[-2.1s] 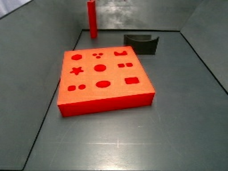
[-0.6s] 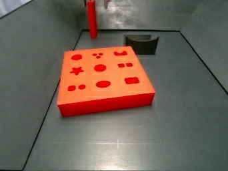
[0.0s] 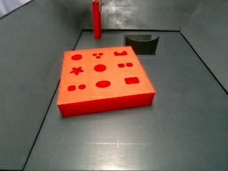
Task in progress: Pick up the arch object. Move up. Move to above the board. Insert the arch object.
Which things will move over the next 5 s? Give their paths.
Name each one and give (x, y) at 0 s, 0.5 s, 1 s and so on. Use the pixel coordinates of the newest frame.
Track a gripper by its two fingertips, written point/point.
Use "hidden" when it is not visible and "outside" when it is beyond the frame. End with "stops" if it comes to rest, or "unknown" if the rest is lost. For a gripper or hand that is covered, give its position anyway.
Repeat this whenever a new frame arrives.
red arch peg: (97, 20) (96, 20) (95, 18) (93, 13) (89, 6) hidden hidden (87, 0) (92, 4) (101, 9) (109, 13)
gripper: (103, 12)/(94, 11) (102, 12)/(94, 11) (101, 12)/(92, 11) outside outside outside outside outside outside outside outside

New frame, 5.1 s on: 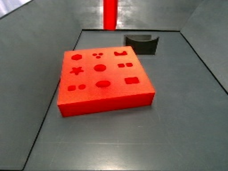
red arch peg: (110, 14) (115, 15) (121, 16) (123, 19) (123, 22) (124, 23) (124, 24) (124, 27) (123, 29) (123, 33) (123, 36)
gripper: outside outside outside outside (131, 3)/outside (128, 11)/(125, 6) (130, 18)/(127, 13) (130, 21)/(127, 16) (127, 23)/(124, 18) (127, 22)/(124, 18) (127, 30)/(124, 25)

